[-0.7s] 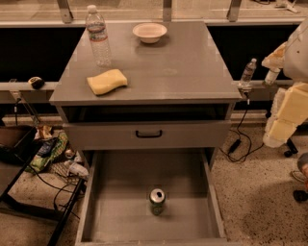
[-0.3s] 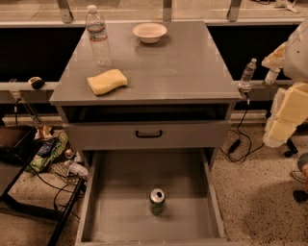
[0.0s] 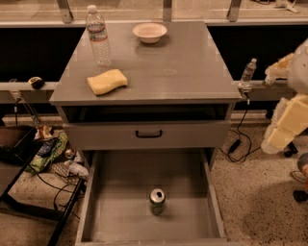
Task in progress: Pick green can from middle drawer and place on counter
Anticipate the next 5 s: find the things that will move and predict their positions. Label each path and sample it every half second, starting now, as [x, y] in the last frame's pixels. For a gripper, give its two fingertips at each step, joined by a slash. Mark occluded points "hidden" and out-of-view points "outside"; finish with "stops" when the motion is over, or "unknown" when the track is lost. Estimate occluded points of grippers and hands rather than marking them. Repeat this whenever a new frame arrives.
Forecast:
white gripper with yellow fingers: [266, 149]/[266, 72] [256, 171]/[263, 101] [247, 178]/[258, 112] [238, 178]/[253, 113] [224, 181]/[241, 120] [207, 184]/[226, 129] [193, 187]/[210, 138] [188, 196]/[204, 149] [180, 207]/[195, 161] [164, 213]/[178, 169] [154, 211]/[165, 176]

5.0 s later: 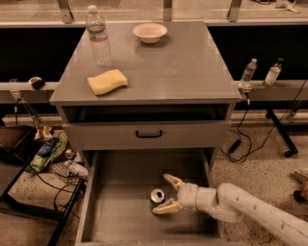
green soda can: [157, 202] [158, 200] [159, 199] [163, 194] [172, 182] [182, 155] [186, 95] [186, 44] [184, 38] [182, 46] [176, 57]
white gripper with yellow fingers: [154, 211]/[165, 176] [154, 208]/[164, 179] [154, 204]/[163, 182] [158, 199]/[165, 179] [167, 187]/[175, 164] [177, 159]/[185, 134] [178, 95]/[191, 70] [174, 41]/[191, 19] [174, 36]/[189, 19] [173, 44]/[186, 31] [167, 55]/[180, 44]

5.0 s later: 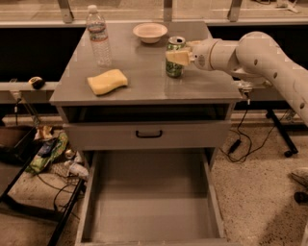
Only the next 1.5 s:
white gripper with yellow fingers: [167, 55]/[180, 44] [169, 57]/[192, 38] [172, 58]/[204, 32] [174, 60]/[212, 27]

